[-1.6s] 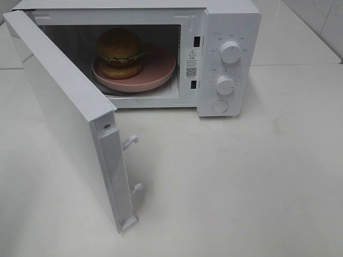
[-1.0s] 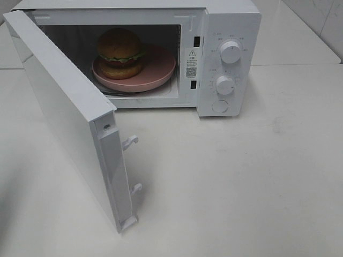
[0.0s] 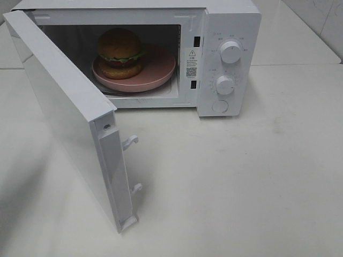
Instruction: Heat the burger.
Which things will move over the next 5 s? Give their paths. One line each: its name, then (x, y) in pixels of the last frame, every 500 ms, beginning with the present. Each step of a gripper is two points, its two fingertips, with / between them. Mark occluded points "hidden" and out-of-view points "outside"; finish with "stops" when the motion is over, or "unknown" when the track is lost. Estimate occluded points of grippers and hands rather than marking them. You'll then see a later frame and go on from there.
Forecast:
white microwave door: (74, 116) (85, 105) (96, 95) (107, 85) (109, 77) (111, 69) (112, 65) stops
left gripper: outside outside outside (88, 77)/(92, 79) (114, 68)/(117, 70) (139, 60)/(143, 62) (152, 57)/(156, 58) (154, 64)/(158, 66) (145, 102)/(149, 105) (134, 134)/(139, 138) outside

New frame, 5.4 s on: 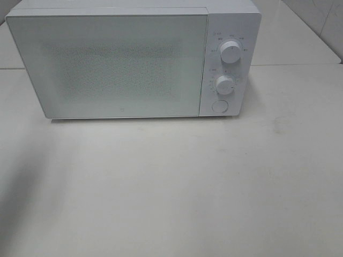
right gripper: outside outside outside outside outside outside outside outside outside (325, 77)/(326, 72) (304, 71)/(307, 66)

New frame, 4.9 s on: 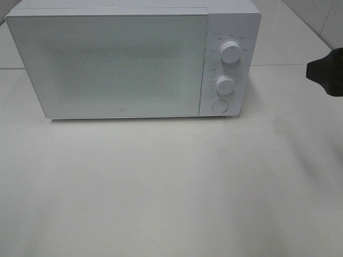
right gripper: (308, 72)/(310, 67) (291, 68)/(294, 63) (271, 86)/(275, 82) (245, 102)/(270, 105) (231, 99)/(262, 102) (220, 91)/(252, 93) (209, 84)/(242, 84) (205, 84)/(242, 84) (204, 87)/(242, 86) (209, 87)/(239, 86) (215, 86)/(234, 86)

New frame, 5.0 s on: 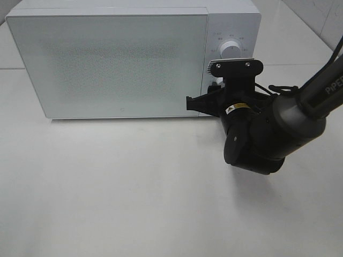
right gripper: (215, 86)/(234, 86) (217, 82)/(233, 89) (223, 77)/(226, 94) (226, 77)/(223, 94) (229, 77)/(220, 93) (229, 78)/(222, 95) (233, 80)/(229, 105) (235, 86)/(233, 114) (224, 107)/(227, 117) (214, 130)/(219, 128) (235, 138)/(240, 133)

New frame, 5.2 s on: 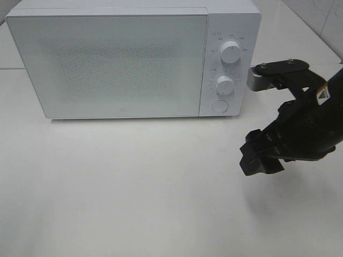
right gripper: (249, 139)/(254, 134) (291, 137)/(295, 131) (316, 140)/(318, 135) outside outside outside outside outside (319, 71)/(321, 66) (292, 82)/(295, 77) (256, 96)/(261, 93)

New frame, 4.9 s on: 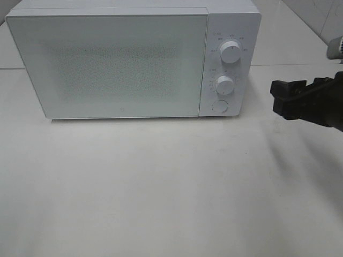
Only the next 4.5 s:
right gripper: (272, 89)/(276, 85) (234, 112)/(238, 110) (221, 118)/(225, 117) (224, 113)/(228, 112) (240, 102)/(243, 105) (236, 108)/(236, 111) (231, 108)/(231, 112) (226, 109)/(226, 113) (220, 107)/(220, 110) (219, 105)/(219, 108)

